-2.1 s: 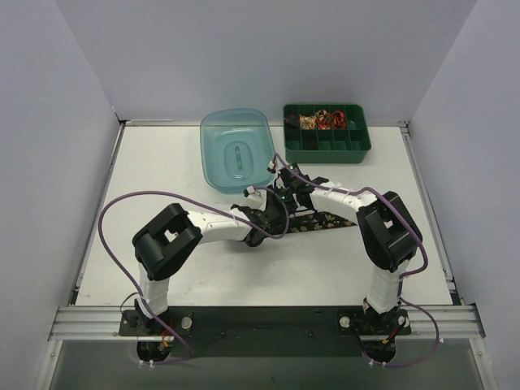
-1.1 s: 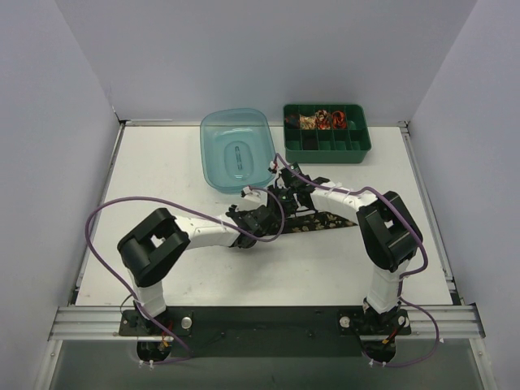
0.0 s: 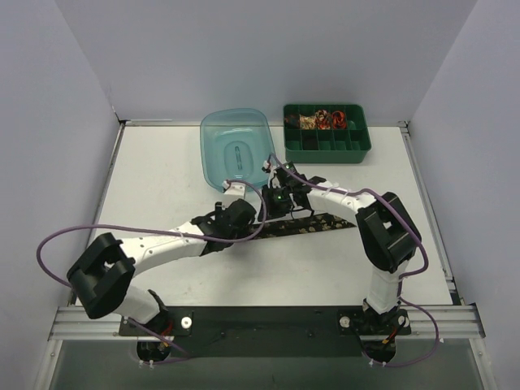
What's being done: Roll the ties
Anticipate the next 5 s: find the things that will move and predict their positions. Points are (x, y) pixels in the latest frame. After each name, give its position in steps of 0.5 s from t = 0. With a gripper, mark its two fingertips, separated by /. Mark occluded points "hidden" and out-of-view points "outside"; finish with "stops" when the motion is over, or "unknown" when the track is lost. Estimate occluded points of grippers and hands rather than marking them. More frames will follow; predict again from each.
black floral tie: (315, 223) (315, 223) (315, 223) (315, 223) (315, 223) (314, 224) (310, 225) (303, 226) (292, 227) stops
left gripper: (226, 226)/(228, 241) (218, 219)/(218, 235) (216, 216)/(224, 227) (223, 222)/(226, 232) (230, 224)/(227, 233) (231, 227)/(228, 233) (225, 227)/(223, 233) (217, 228)/(215, 233) (207, 230)/(206, 235) (209, 230)/(206, 235) (223, 229)/(223, 234)
right gripper: (259, 220)/(263, 220) (246, 223)/(250, 223) (239, 229)/(244, 229) (239, 230)/(243, 230) (240, 231)/(244, 231) (240, 230)/(244, 230) (240, 228)/(244, 228) (244, 223)/(248, 223) (253, 215)/(257, 214) (265, 213)/(269, 213) (277, 209)/(281, 209)

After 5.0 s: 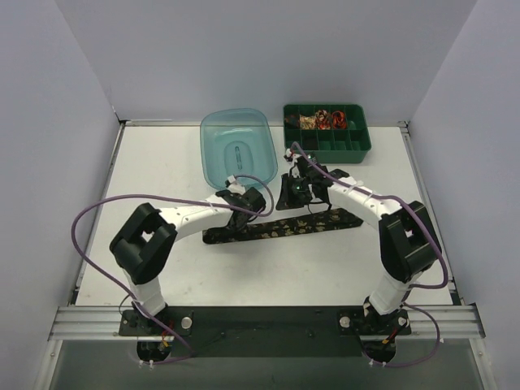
black floral tie: (289, 227) (295, 226) (297, 226) (300, 226) (304, 225) stops
left gripper: (223, 229)/(223, 234) (238, 232)/(239, 236) (240, 232)/(241, 236) (236, 233)/(237, 238) (233, 232)/(234, 239) (230, 227)/(231, 240) (228, 221)/(225, 236) (227, 223)/(223, 235) (228, 225)/(223, 235) (232, 227)/(227, 235) (231, 229)/(227, 235)
right gripper: (276, 209)/(280, 209) (288, 210)/(292, 210) (288, 211)/(292, 211) (288, 211)/(292, 211) (286, 212)/(290, 212) (280, 213)/(284, 213) (254, 214)/(258, 214) (246, 221)/(250, 220) (241, 227)/(245, 227) stops

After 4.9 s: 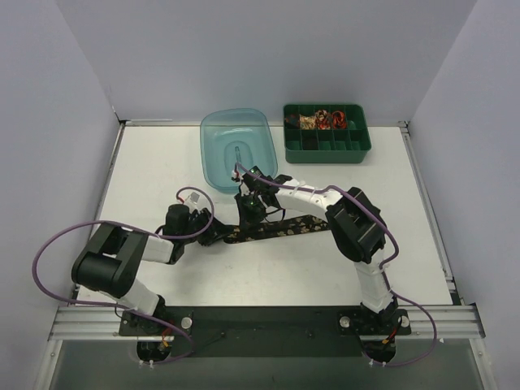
black floral tie: (306, 224) (306, 225) (295, 225) (282, 227) (277, 228) (279, 228) (283, 227) (284, 227) (285, 227) (288, 227) (289, 227)
left gripper: (232, 229)/(227, 235) (228, 229)/(225, 234) (219, 222)/(216, 226) (205, 225)/(203, 229) (207, 229)/(206, 234) (230, 226)/(230, 232) (246, 227)/(246, 233) (245, 230)/(246, 235) (239, 232)/(240, 237) (233, 232)/(235, 238) (228, 229)/(230, 239)
right gripper: (241, 229)/(245, 229) (242, 229)/(246, 229) (245, 218)/(249, 218) (262, 211)/(266, 211) (273, 209)/(277, 209) (286, 209)/(291, 209) (294, 211)/(298, 211) (295, 212)/(299, 212) (294, 213)/(298, 213) (292, 213)/(296, 213) (288, 214)/(292, 214)

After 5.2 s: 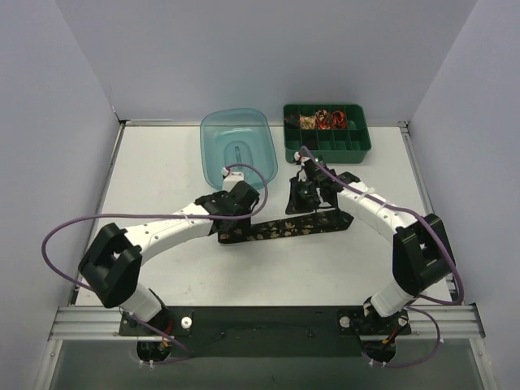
black floral tie: (289, 227) (289, 227) (289, 227) (289, 227) (289, 227) (283, 225) (272, 226) (262, 227) stops
left gripper: (227, 227)/(228, 240) (223, 220)/(222, 233) (222, 222)/(223, 233) (227, 227)/(223, 235) (227, 230)/(223, 235) (221, 221)/(218, 227) (208, 223)/(206, 227) (199, 226)/(197, 230) (202, 226)/(200, 230) (216, 224)/(216, 229) (226, 225)/(227, 230)
right gripper: (286, 214)/(290, 214) (257, 220)/(261, 220) (241, 229)/(245, 229) (240, 232)/(244, 232) (240, 232)/(244, 232) (240, 228)/(244, 228) (254, 217)/(258, 217) (265, 210)/(269, 210) (267, 212)/(272, 212) (272, 213)/(276, 213) (280, 214)/(284, 214)

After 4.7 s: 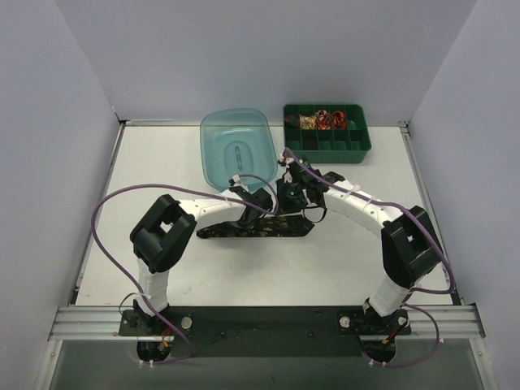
black floral tie: (258, 227) (259, 227) (260, 227) (265, 226) stops
left gripper: (227, 224)/(227, 230) (226, 225)/(227, 231) (223, 226)/(224, 232) (220, 225)/(222, 232) (218, 223)/(220, 232) (218, 219)/(219, 231) (216, 215)/(219, 228) (206, 210)/(213, 221) (209, 213)/(209, 223) (217, 213)/(212, 223) (223, 215)/(218, 223)
right gripper: (276, 214)/(280, 214) (284, 214)/(288, 214) (286, 215)/(290, 215) (286, 215)/(290, 215) (286, 215)/(290, 215) (284, 215)/(288, 215) (272, 216)/(276, 216) (244, 219)/(248, 219) (234, 219)/(238, 219) stops

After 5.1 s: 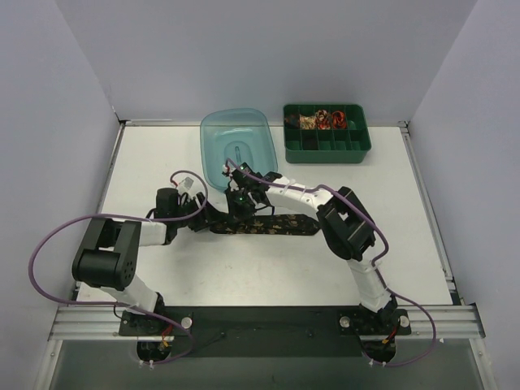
black floral tie: (267, 224) (267, 225) (259, 224) (253, 226) (250, 227) (256, 228) (259, 230) (261, 231) (263, 233) (265, 237) (265, 237)
left gripper: (223, 215)/(219, 223) (219, 216)/(217, 222) (211, 215)/(209, 220) (209, 220)/(206, 225) (220, 222)/(219, 228) (243, 223)/(243, 229) (248, 226)/(248, 232) (242, 228)/(243, 234) (236, 230)/(237, 236) (231, 231)/(232, 239) (226, 228)/(228, 241)
right gripper: (232, 221)/(236, 221) (232, 221)/(236, 221) (248, 209)/(252, 209) (260, 213)/(264, 213) (274, 212)/(278, 212) (289, 215)/(293, 215) (299, 212)/(303, 213) (301, 211)/(305, 212) (300, 212)/(304, 212) (298, 213)/(302, 213) (284, 211)/(288, 211)

